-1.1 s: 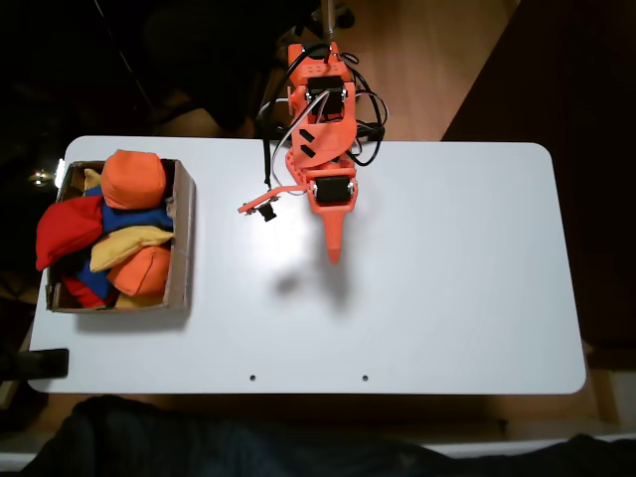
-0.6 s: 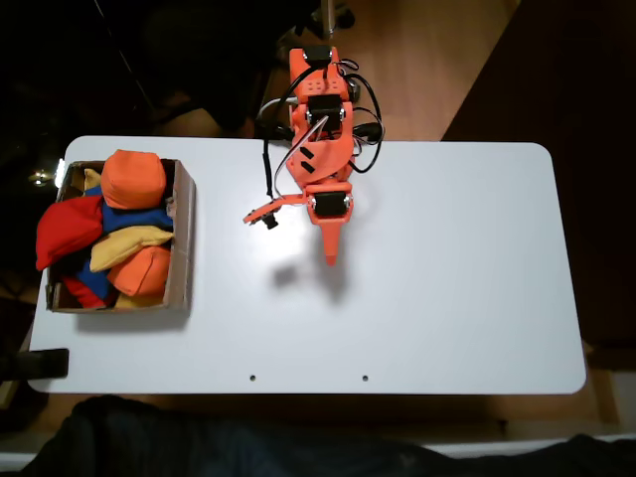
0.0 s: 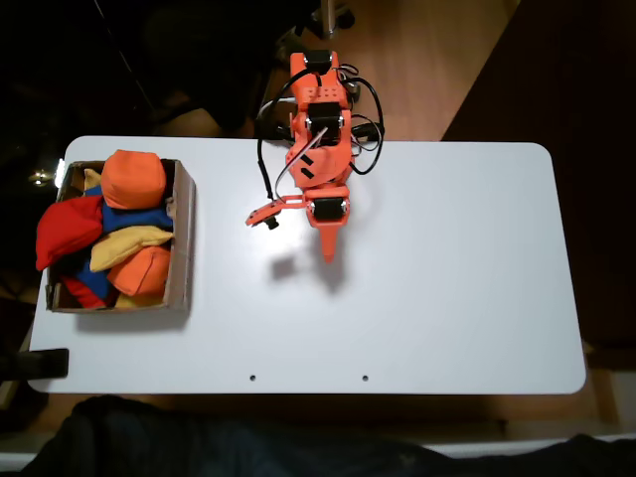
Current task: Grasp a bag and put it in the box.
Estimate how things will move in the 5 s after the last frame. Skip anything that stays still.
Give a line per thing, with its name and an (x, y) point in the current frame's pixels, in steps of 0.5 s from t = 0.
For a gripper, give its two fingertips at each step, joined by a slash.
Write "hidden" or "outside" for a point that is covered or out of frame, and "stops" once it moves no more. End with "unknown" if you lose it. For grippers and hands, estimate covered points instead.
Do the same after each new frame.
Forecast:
gripper: (329, 263)/(329, 263) (328, 261)/(328, 261) (327, 256)/(327, 256) (327, 248)/(327, 248) (327, 241)/(327, 241) stops

